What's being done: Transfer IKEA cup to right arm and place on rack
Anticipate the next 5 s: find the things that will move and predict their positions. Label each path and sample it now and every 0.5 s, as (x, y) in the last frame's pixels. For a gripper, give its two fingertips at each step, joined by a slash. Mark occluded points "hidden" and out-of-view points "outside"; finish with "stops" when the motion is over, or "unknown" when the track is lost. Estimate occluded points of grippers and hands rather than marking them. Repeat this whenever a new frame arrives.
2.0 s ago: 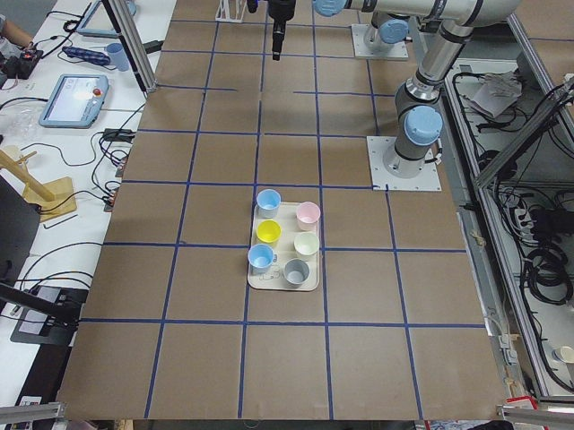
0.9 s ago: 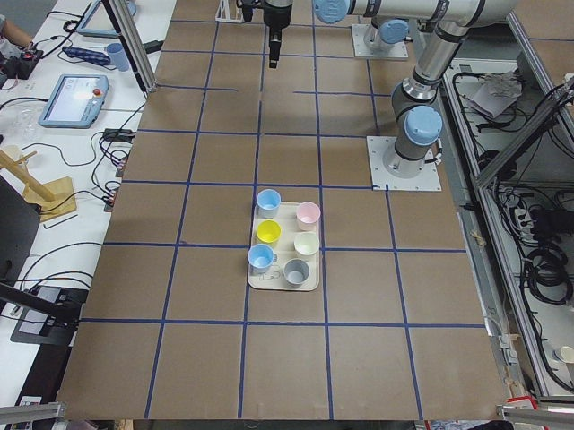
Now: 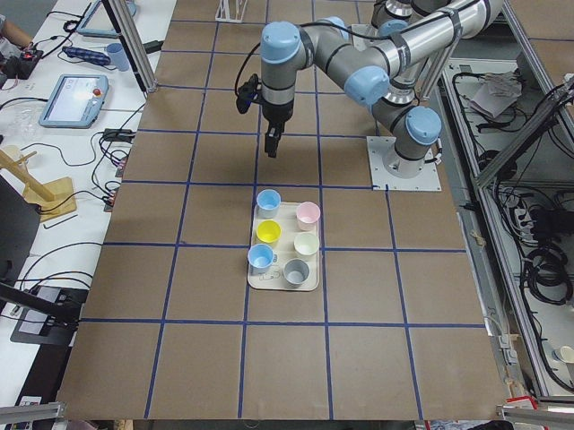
grey cup: (296, 272) (296, 272) hidden hidden hidden hidden hidden hidden hidden hidden (301, 96)
robot's left gripper: (273, 157)/(280, 134) (276, 225)/(285, 200) (275, 275)/(283, 247) (280, 293)/(286, 265) (288, 299)/(295, 271) (289, 300)/(296, 273) (292, 290)/(293, 284) (292, 286)/(292, 285) (296, 269)/(296, 268) (297, 205)/(298, 204) (295, 123)/(296, 122)

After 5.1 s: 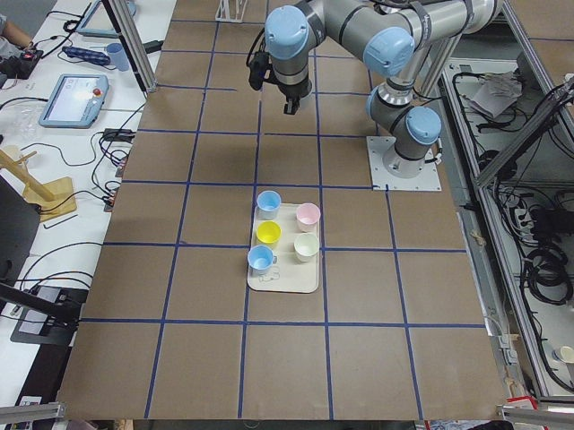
robot's left gripper: (296, 108)/(296, 107) (296, 54)/(296, 53) (282, 29)/(282, 28) (279, 5)/(279, 4) outside outside outside outside outside outside outside

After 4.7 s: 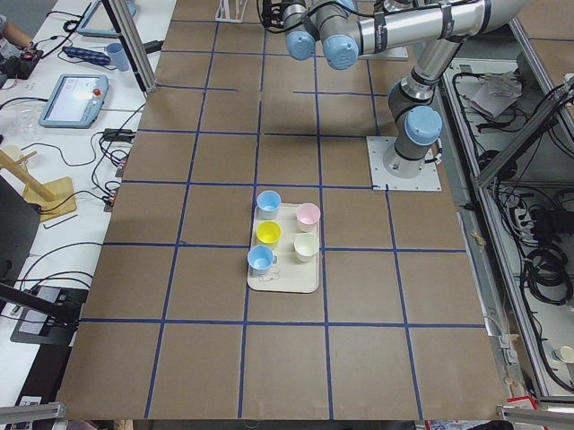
robot's left gripper: outside outside (292, 9)/outside (303, 42)/(300, 12) (299, 73)/(298, 48) (282, 72)/(280, 52) (275, 70)/(274, 52) stops

